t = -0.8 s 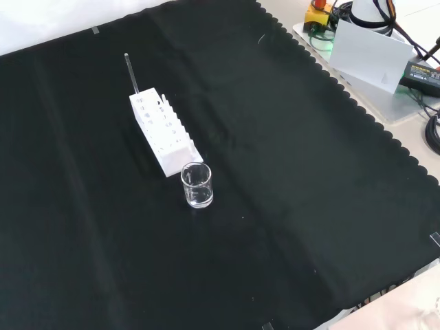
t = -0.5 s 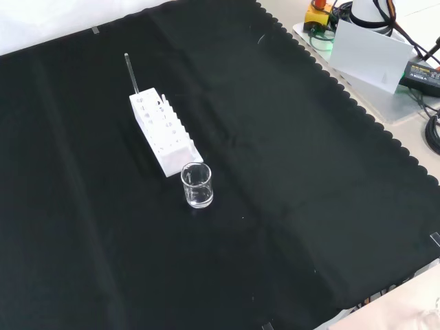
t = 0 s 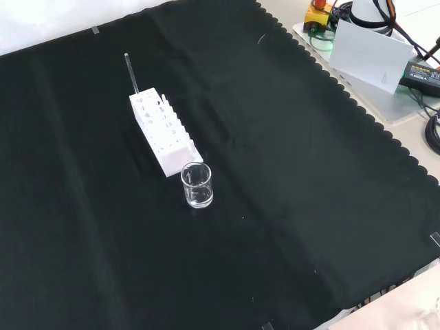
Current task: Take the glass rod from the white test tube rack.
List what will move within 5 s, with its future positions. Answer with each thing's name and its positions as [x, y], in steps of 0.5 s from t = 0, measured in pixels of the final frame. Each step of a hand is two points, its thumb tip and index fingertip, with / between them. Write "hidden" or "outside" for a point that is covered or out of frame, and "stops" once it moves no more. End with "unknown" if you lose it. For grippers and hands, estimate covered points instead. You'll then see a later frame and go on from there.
white and black robot hand: outside outside outside outside outside outside outside [104, 0]/[146, 16] [101, 7]/[144, 21] [96, 20]/[141, 30] [94, 32]/[139, 39]

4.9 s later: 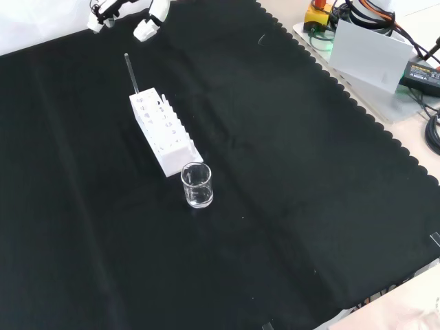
clear glass rod: [136, 89] [136, 89] [136, 89] [136, 89] [136, 89] [136, 89] [137, 88] [138, 88] [138, 85] [138, 74] [137, 61]
white and black robot hand: [93, 30]/[139, 37] [98, 39]/[142, 45] [102, 49]/[144, 53] [107, 56]/[146, 59] [112, 61]/[146, 62] [117, 67]/[144, 67] [122, 68]/[141, 66] [126, 65]/[137, 63] [129, 62]/[138, 60] [131, 49]/[141, 51] [130, 35]/[142, 38]

